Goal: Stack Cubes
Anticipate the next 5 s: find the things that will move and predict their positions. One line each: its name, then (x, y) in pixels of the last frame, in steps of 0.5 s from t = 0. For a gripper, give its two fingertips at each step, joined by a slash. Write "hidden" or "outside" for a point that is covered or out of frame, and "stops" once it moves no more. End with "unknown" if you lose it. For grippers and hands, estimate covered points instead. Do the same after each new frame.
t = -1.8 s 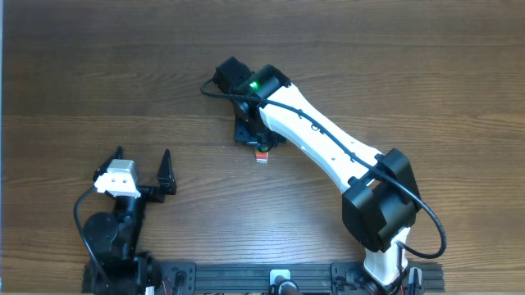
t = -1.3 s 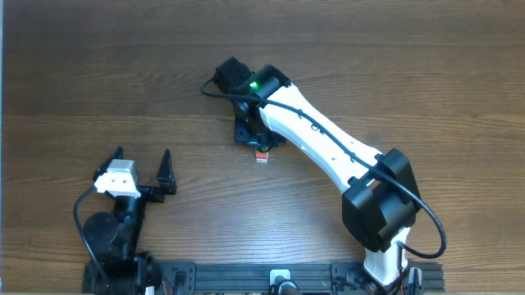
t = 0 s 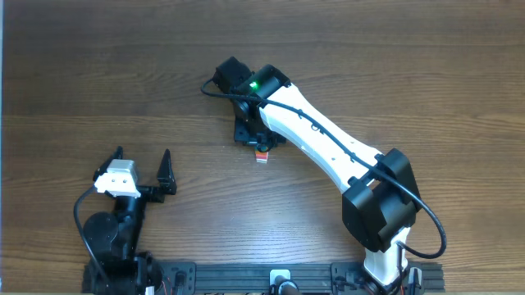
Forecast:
right gripper: (253, 140)/(267, 141) (253, 140)/(267, 141) (254, 140)/(267, 141) (251, 139)/(271, 141) (243, 139)/(282, 141) (277, 127)/(328, 129) (316, 141)/(370, 146) (323, 153)/(375, 157) (326, 160)/(376, 163) (334, 159)/(383, 163) (343, 159)/(391, 162)

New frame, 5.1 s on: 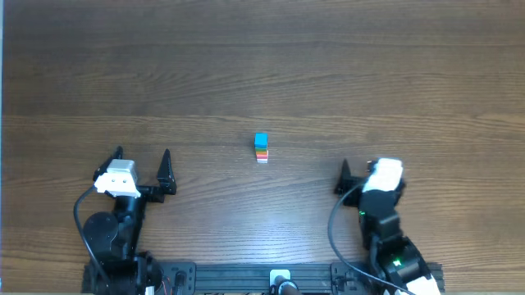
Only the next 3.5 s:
right gripper: (345, 159)/(393, 162) (351, 155)/(400, 155) (358, 151)/(407, 148) stops

